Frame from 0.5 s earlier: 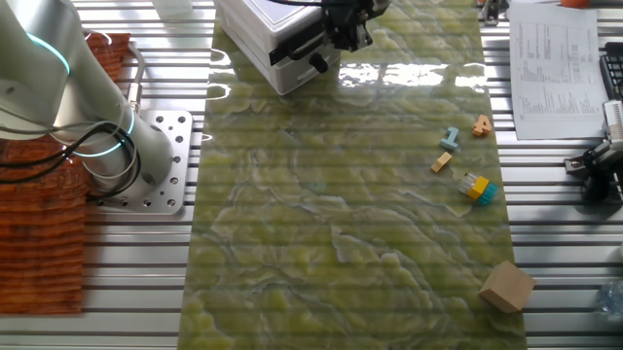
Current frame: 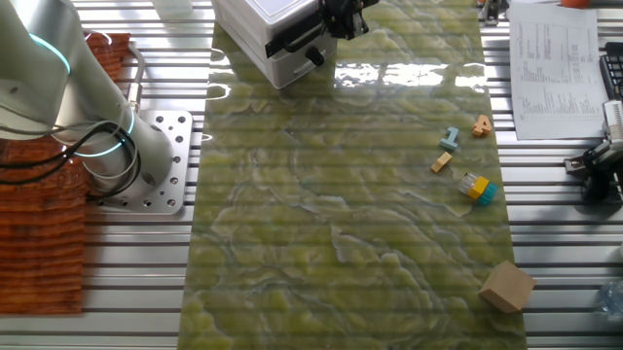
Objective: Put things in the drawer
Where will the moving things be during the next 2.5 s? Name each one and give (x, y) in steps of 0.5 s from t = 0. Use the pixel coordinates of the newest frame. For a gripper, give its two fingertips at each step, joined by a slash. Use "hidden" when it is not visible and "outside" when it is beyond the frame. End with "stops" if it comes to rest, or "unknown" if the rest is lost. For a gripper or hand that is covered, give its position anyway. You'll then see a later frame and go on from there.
gripper: (325, 35)/(325, 35) (324, 36)/(324, 36) (328, 52)/(328, 52) (348, 67)/(348, 67) (371, 86)/(371, 86) (371, 86)/(371, 86)

